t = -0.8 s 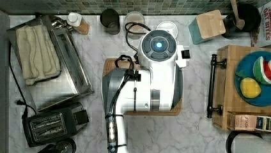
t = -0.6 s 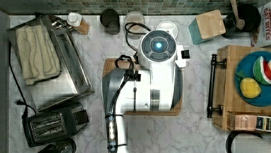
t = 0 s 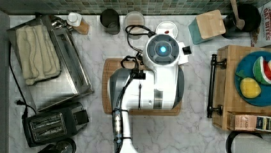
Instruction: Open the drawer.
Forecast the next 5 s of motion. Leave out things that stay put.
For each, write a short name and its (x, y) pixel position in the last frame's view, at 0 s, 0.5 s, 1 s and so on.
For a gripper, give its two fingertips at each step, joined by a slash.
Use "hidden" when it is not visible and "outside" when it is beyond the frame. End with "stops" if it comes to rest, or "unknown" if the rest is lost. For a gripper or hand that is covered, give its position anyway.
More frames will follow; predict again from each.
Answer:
wooden drawer with black handle: (245, 88) (245, 88) (245, 88) (245, 88) (245, 88) (245, 88) (245, 88) (244, 88) (239, 87) (223, 86) (208, 85)
gripper: (164, 69)/(145, 58) (182, 69)/(161, 65) (213, 71)/(192, 66) (226, 81)/(206, 75) (224, 77)/(205, 73) (220, 83)/(202, 79) (214, 85)/(197, 82) (214, 86)/(196, 82) (210, 86)/(194, 81) (192, 84)/(175, 78) (170, 81)/(153, 78)

